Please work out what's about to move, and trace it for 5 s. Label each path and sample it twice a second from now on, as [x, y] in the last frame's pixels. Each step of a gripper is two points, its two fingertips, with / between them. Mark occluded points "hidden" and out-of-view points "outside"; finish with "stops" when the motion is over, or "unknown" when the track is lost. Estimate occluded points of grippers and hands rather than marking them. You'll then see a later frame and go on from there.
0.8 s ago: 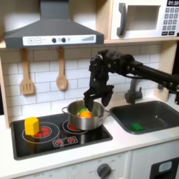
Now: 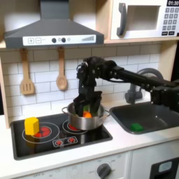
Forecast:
steel pot: [86, 115] [86, 115] [84, 118] [82, 121] [80, 124] [77, 124] [75, 125] [72, 126] [72, 126] [70, 126] [63, 125]
orange toy fruit with green top: [86, 115] [86, 115] [84, 117] [81, 120] [77, 122] [76, 123] [74, 124] [72, 125] [69, 125] [71, 124] [59, 124]
gripper: [79, 115]/[91, 110] [79, 119]/[91, 114] [79, 123]/[91, 118] [73, 126]/[85, 120] [70, 126]/[82, 120] [63, 128]/[76, 122] [63, 128]/[76, 122] [66, 126]/[78, 120] [60, 122]/[72, 116] [55, 123]/[67, 116] [49, 121]/[61, 115]

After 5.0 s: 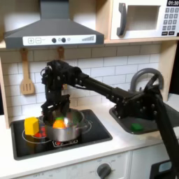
steel pot: [63, 125] [60, 124] [60, 123] [63, 122] [69, 119] [72, 119] stops
orange toy fruit with green top: [59, 124] [62, 122] [63, 122] [71, 120] [76, 118] [78, 118] [74, 118] [73, 118] [71, 118] [72, 118] [74, 118]
gripper: [49, 121]/[61, 115] [46, 119]/[58, 113] [52, 123]/[63, 116] [62, 121]/[74, 114] [68, 121]/[79, 114] [75, 113]/[87, 106] [83, 100]/[94, 93] [103, 105]/[116, 98] [120, 108]/[133, 102] [134, 113]/[147, 108] [139, 116]/[153, 111]

